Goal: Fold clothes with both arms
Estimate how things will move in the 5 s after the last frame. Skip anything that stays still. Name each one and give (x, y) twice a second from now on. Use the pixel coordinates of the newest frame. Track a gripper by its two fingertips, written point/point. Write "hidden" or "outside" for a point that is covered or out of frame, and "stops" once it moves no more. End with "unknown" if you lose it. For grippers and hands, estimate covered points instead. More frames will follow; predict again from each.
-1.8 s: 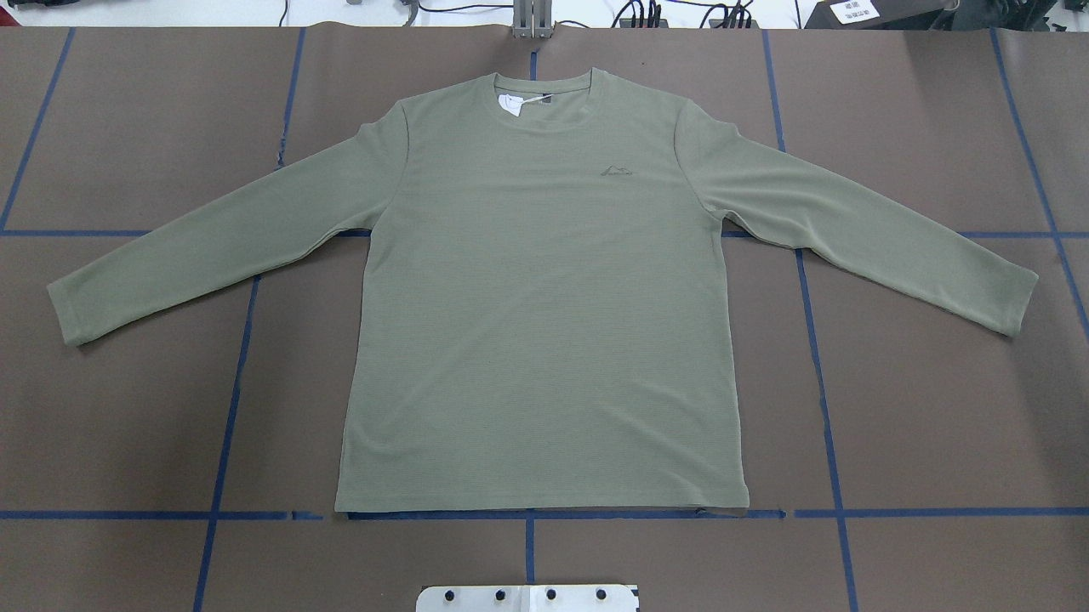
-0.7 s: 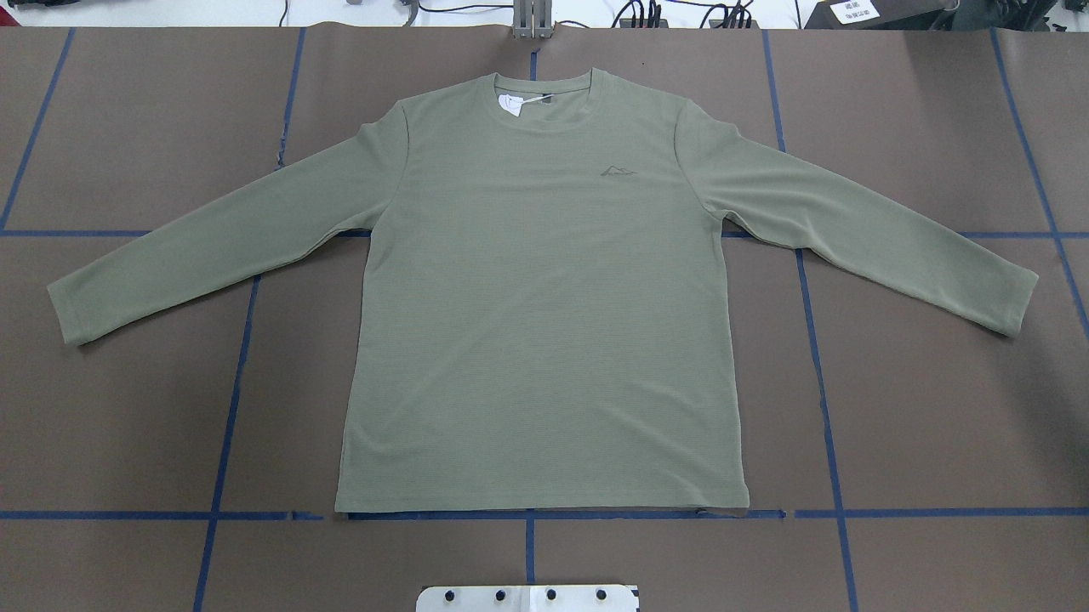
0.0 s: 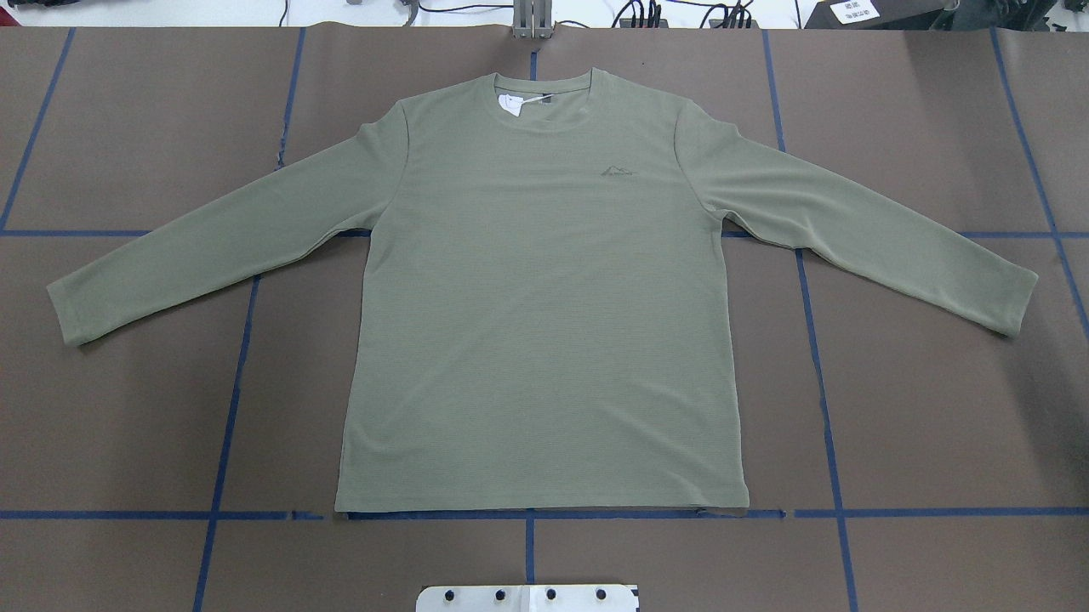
olive green long-sleeve shirt: (541, 291) (541, 291) (541, 291) (541, 291) (541, 291) (541, 291) (537, 290) (520, 290) (507, 293) (500, 296) (499, 297)
robot's right gripper: (1077, 257)/outside (1025, 287)/(1080, 277) (1010, 299)/(1063, 289) (999, 305)/(1050, 295) (1007, 305)/(1027, 301) (1004, 290)/(1006, 289) (957, 230)/(959, 230) (796, 141)/(799, 141) (594, 109)/(597, 109) (464, 129)/(467, 128) (426, 172)/(429, 172)

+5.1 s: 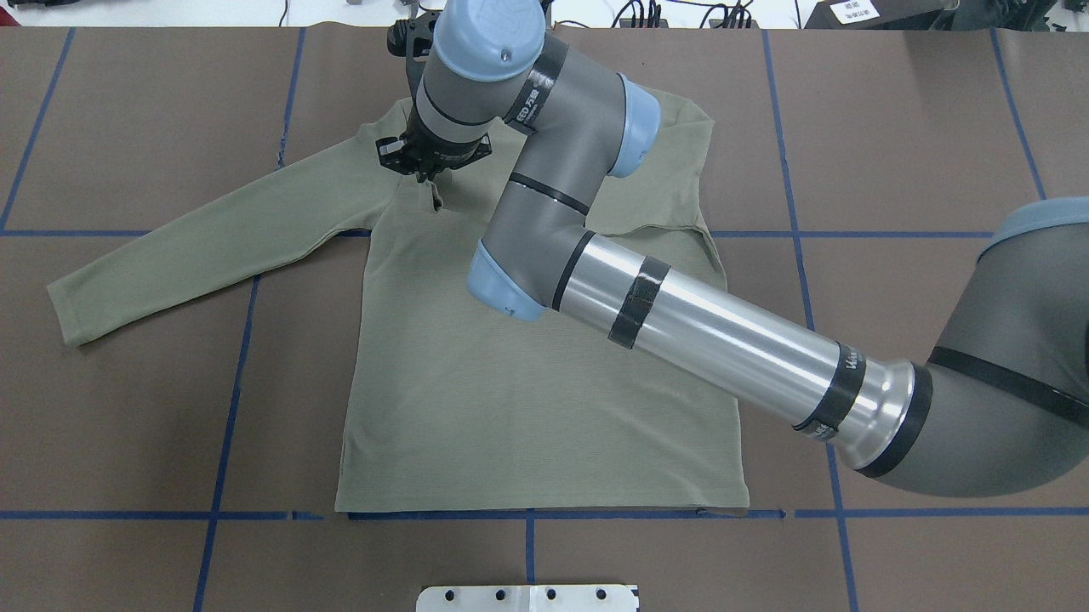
robot's left gripper: outside outside outside outside outside outside/(57, 266) (36, 309)/(98, 296) (30, 316)/(93, 303) stops
robot's right gripper: (422, 176)/(425, 176) (407, 196)/(410, 195) (357, 190)/(380, 188) (329, 191)/(400, 194) (460, 183)/(527, 191) (626, 169)/(695, 173) (747, 193)/(816, 184) (755, 198)/(825, 187) stops

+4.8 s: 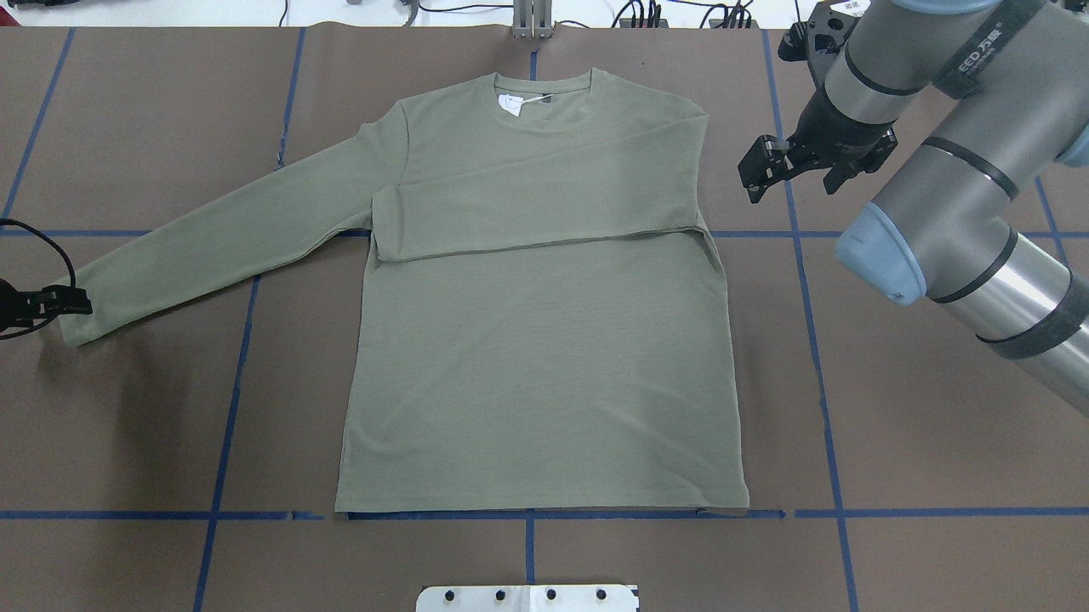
olive green long-sleeve shirt: (497, 297) (497, 297) (497, 297) (497, 297) (500, 297) (513, 296) (529, 299) (541, 304) stops
robot's left gripper: (32, 319)/(87, 308) (37, 322)/(89, 312) (56, 319)/(79, 314) (70, 315)/(72, 314) (96, 297)/(98, 296) (201, 224)/(203, 224) (351, 137)/(353, 136) (536, 131)/(538, 130) (604, 191)/(605, 189) (638, 216)/(640, 214) (657, 265)/(694, 241)
robot's right gripper: (754, 198)/(823, 189) (756, 196)/(825, 188) (759, 192)/(828, 185) (763, 187)/(833, 180) (785, 188)/(856, 183) (848, 209)/(921, 206) (907, 230)/(979, 225) (918, 234)/(990, 229) (916, 233)/(988, 228) (913, 231)/(984, 227) (908, 227)/(979, 223)

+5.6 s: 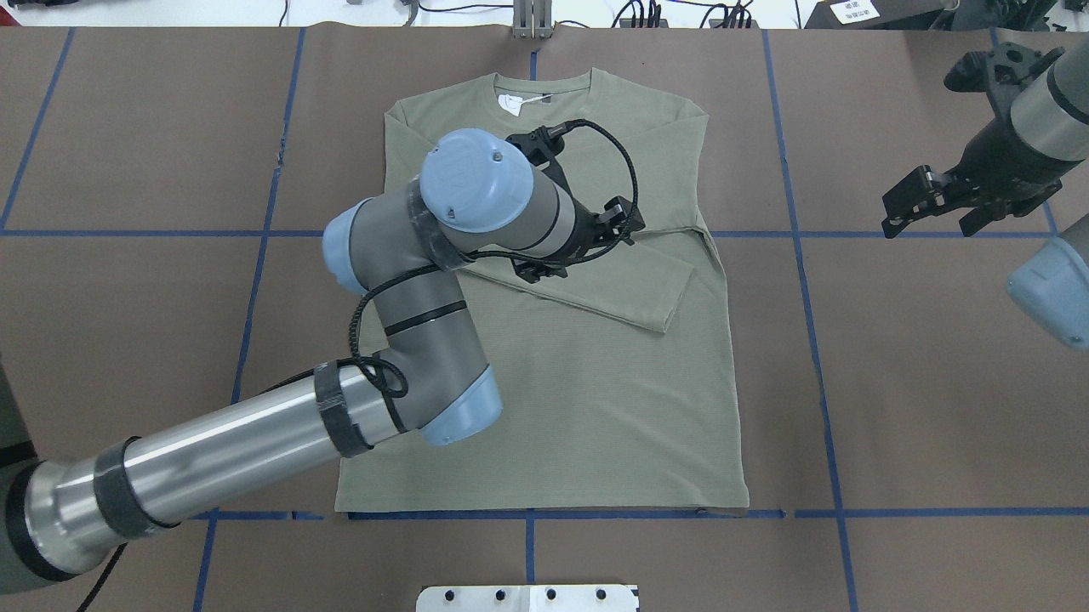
robot's left gripper: (564, 268)/(624, 239) (424, 288)/(492, 275) (313, 312)/(384, 308) (301, 314)/(373, 311) (303, 313)/(375, 309) (303, 313)/(375, 309) (303, 312)/(375, 308) (303, 312)/(374, 308) (282, 327)/(353, 322) (278, 410)/(348, 401) (312, 495)/(380, 483)
robot's right gripper: (885, 234)/(957, 232) (793, 296)/(863, 300) (721, 396)/(789, 403) (698, 458)/(765, 463) (701, 474)/(767, 478) (701, 480)/(766, 483) (709, 484)/(757, 486) (729, 485)/(733, 486) (722, 483)/(724, 483) (711, 478)/(713, 478) (708, 472)/(710, 472)

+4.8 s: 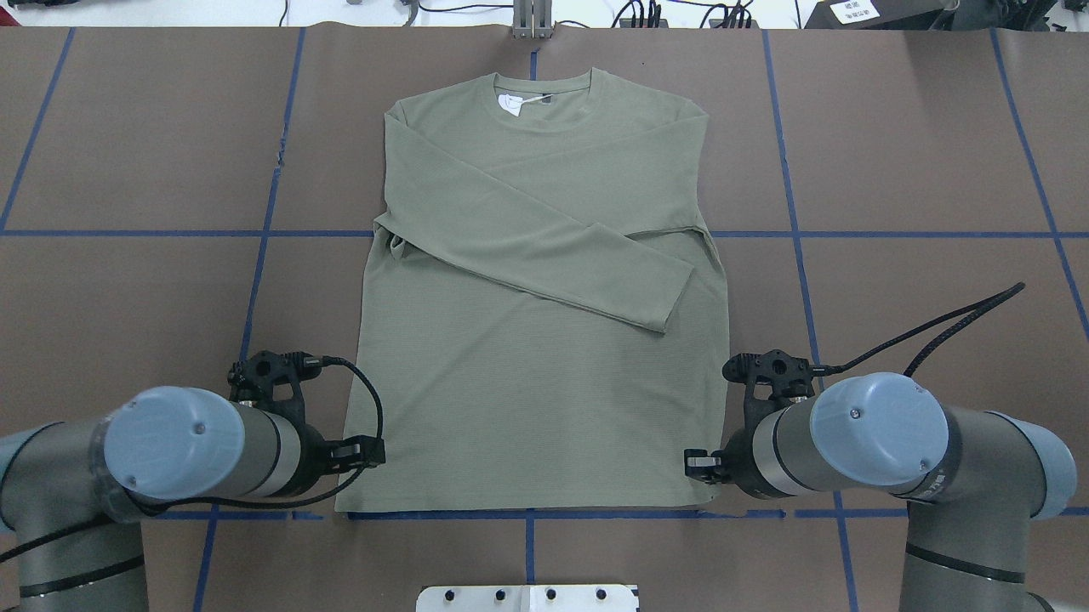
olive green long-sleeve shirt: (543, 304) (543, 304) (543, 304) (543, 304) (543, 304) (543, 304) (544, 311) (558, 383) (559, 387) (554, 304) (553, 285)
robot's left gripper: (301, 467)/(370, 456) (317, 499)/(384, 488) (322, 496)/(381, 485) (322, 494)/(376, 484) (336, 494)/(361, 489) (352, 492)/(355, 491) (343, 496)/(345, 496) (334, 566)/(337, 566) (342, 573)/(345, 573) (333, 404)/(336, 404) (337, 258)/(339, 257)
robot's right gripper: (709, 474)/(711, 474) (707, 471)/(710, 471) (708, 470)/(710, 470) (708, 469)/(710, 469) (708, 469)/(711, 469) (710, 468)/(712, 468) (747, 478)/(749, 478) (804, 551)/(806, 551) (810, 514)/(813, 515) (797, 364)/(800, 365) (744, 237)/(746, 237)

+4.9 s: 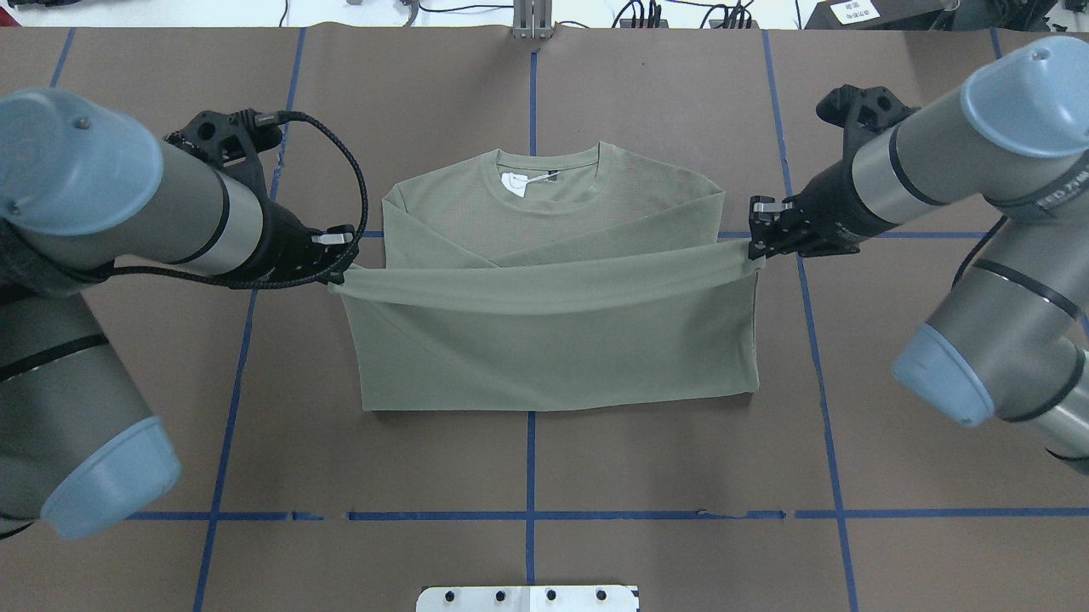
olive green long-sleeve shirt: (553, 286) (552, 279) (551, 272) stops
robot's left gripper: (335, 276)/(338, 275) (356, 203)/(358, 202) (365, 187)/(367, 186) (356, 183)/(358, 183) (369, 175)/(370, 174) (377, 168)/(380, 167) (343, 159)/(393, 142) (338, 155)/(396, 136) stops
robot's right gripper: (752, 254)/(754, 254) (719, 175)/(722, 176) (709, 164)/(710, 164) (721, 160)/(723, 160) (709, 150)/(711, 150) (703, 151)/(713, 154) (688, 150)/(737, 162) (712, 246)/(771, 259) (708, 307)/(767, 314) (703, 324)/(752, 330) (730, 337)/(733, 337)

